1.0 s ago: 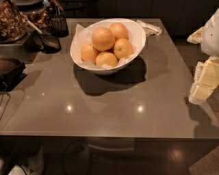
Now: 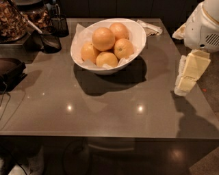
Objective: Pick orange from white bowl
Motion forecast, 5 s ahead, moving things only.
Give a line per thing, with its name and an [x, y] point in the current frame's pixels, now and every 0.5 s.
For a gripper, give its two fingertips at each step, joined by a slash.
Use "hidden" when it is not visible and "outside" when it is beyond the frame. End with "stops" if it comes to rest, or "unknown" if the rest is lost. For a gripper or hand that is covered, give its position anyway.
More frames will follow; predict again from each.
robot gripper: [179, 93]/[173, 36] [168, 89]/[159, 35] [160, 83]/[153, 30] [141, 68]/[139, 22] [131, 62]/[130, 17] [117, 57]/[117, 16] [102, 50]/[103, 15] [100, 47]/[102, 15] [99, 46]/[101, 17] [99, 45]/[102, 19] [100, 46]/[103, 24]

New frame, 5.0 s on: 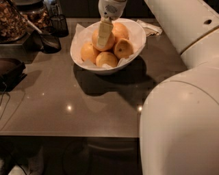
orange: [103, 39] [103, 39] [103, 39] [103, 39] [102, 37] [101, 34] [100, 32] [100, 32] [101, 36] [102, 38] [105, 43]
robot gripper: [100, 46]/[103, 24] [100, 48]/[103, 27] [100, 50]/[102, 30] [100, 50]/[102, 31] [100, 48]/[101, 29] [99, 45]/[99, 25] [97, 44]/[96, 23] [98, 45]/[97, 23] [98, 49]/[98, 25] [98, 52]/[99, 27] [99, 58]/[102, 31]

